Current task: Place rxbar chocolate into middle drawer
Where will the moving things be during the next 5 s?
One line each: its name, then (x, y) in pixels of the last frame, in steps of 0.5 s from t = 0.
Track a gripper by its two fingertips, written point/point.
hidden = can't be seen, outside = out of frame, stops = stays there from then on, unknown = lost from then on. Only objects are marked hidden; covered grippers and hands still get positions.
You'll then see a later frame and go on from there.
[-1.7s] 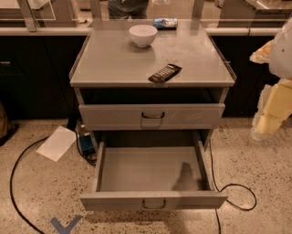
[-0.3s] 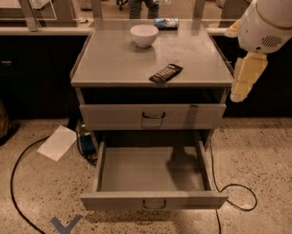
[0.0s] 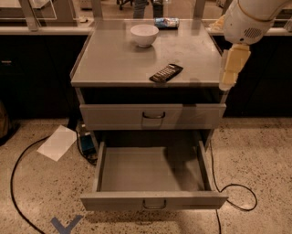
robot gripper: (224, 88)/(210, 27) (212, 85)/(198, 30) (200, 81)/(184, 30) (189, 77)/(169, 28) (183, 77)/(164, 31) (181, 80)/(164, 37) (178, 83)/(164, 42) (175, 85)/(160, 45) (172, 86)/(158, 47) (169, 86)/(157, 52) (162, 84)/(155, 61)

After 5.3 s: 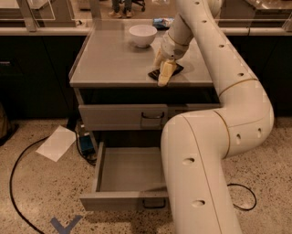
black rxbar chocolate bar: (166, 72) (167, 73) (168, 74) (168, 69) (170, 56) (171, 46) (169, 38) (165, 45) (149, 76) (140, 121) (139, 133)
robot gripper: (161, 85)/(155, 66) (161, 84)/(155, 69) (162, 84)/(155, 70) (160, 79)/(154, 64) (162, 64)/(155, 49) (161, 54)/(154, 36) (158, 48)/(151, 25) (152, 57)/(147, 31) (136, 90)/(132, 65) (129, 133)/(125, 115) (130, 143)/(125, 125)

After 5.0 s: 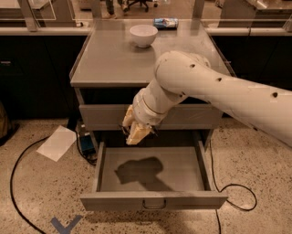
black rxbar chocolate bar: (139, 133) (139, 144) (139, 160) (140, 168) (141, 166) (141, 158) (141, 149) (138, 153) (135, 161) (133, 170) (133, 173)
robot gripper: (130, 143)/(125, 125) (130, 156)/(125, 139) (130, 171)/(126, 154) (132, 178)/(129, 163) (133, 175)/(130, 161) (133, 167)/(130, 153) (132, 158)/(130, 145) (130, 160)/(128, 149) (128, 167)/(126, 156) (125, 176)/(124, 164) (126, 179)/(125, 166)

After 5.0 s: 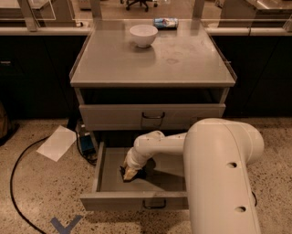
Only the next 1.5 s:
robot gripper: (126, 179)/(125, 166) (126, 178)/(124, 166) (125, 175)/(124, 162) (128, 185)/(126, 153)

